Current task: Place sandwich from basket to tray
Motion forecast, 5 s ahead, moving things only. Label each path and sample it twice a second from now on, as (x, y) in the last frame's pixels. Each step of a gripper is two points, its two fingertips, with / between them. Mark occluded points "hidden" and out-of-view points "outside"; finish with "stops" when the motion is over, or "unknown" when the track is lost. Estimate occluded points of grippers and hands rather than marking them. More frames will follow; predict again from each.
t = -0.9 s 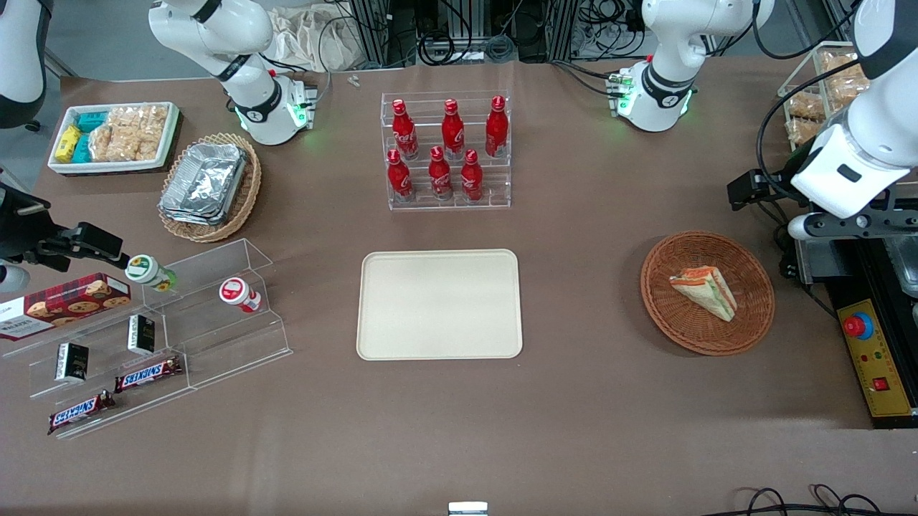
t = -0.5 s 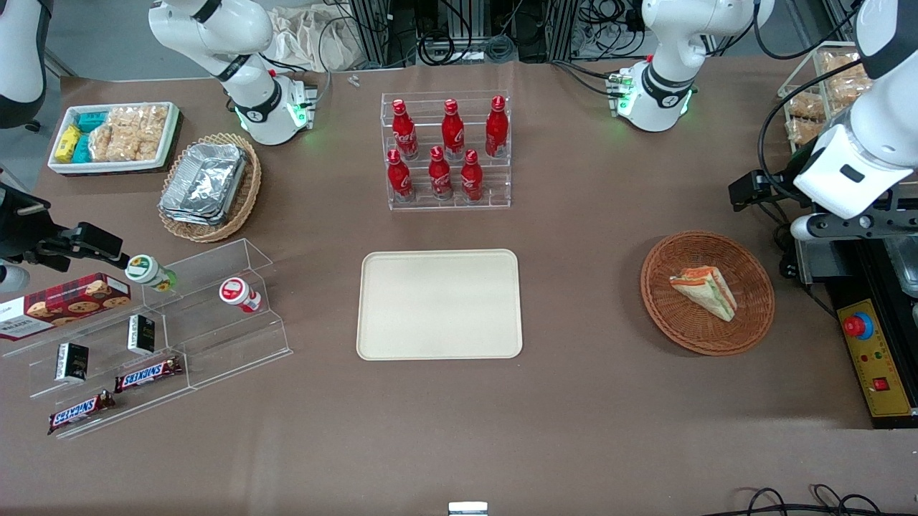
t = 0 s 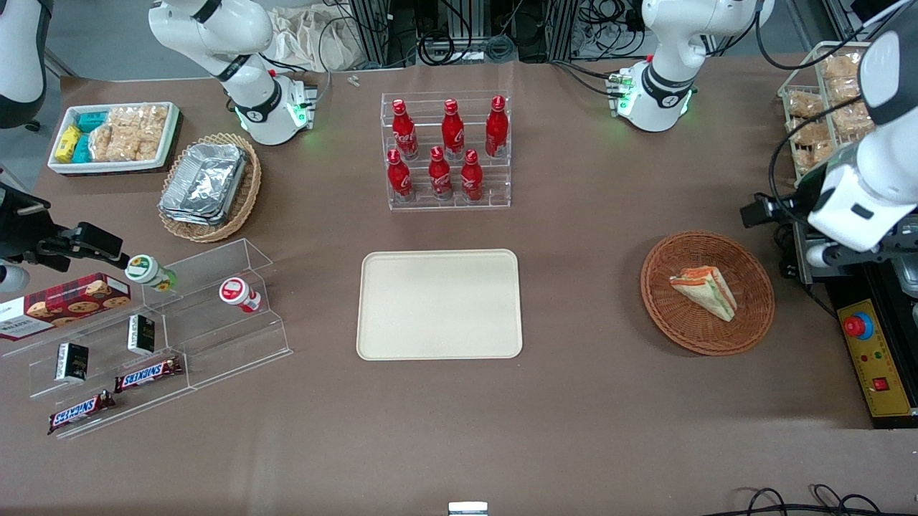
triangular wrapped sandwich: (707, 291) (707, 291) (707, 291) (707, 291) (706, 287) (720, 262) (622, 223) (537, 235) (502, 269) (499, 276) (497, 282)
gripper: (745, 225)/(800, 216) (722, 263)/(759, 236) (722, 287)/(751, 258) (710, 296)/(736, 266) (705, 291)/(721, 272) (723, 261)/(729, 255) (631, 207)/(639, 206) (536, 206)/(543, 207) (499, 246)/(504, 246) (496, 270)/(503, 270) (485, 278)/(511, 277)

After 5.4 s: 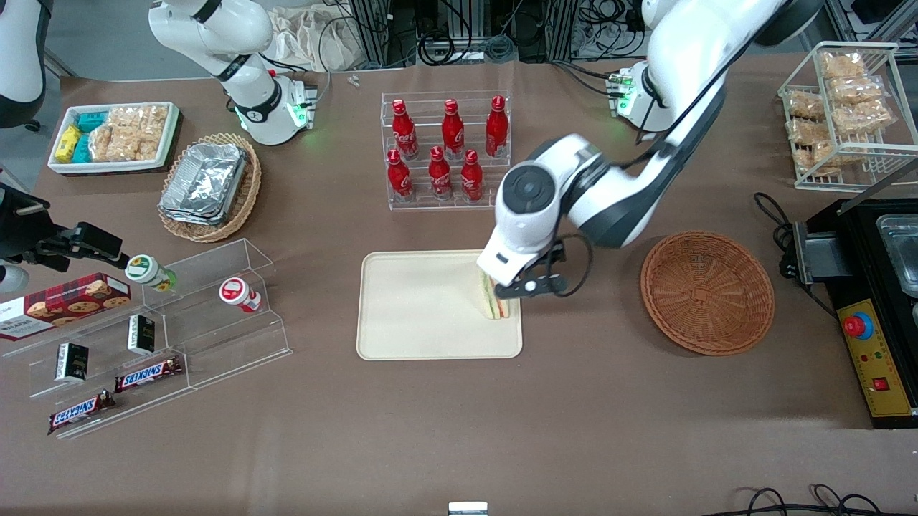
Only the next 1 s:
gripper: (503, 271)/(546, 266) (592, 239)/(644, 233) (692, 213)/(750, 212)

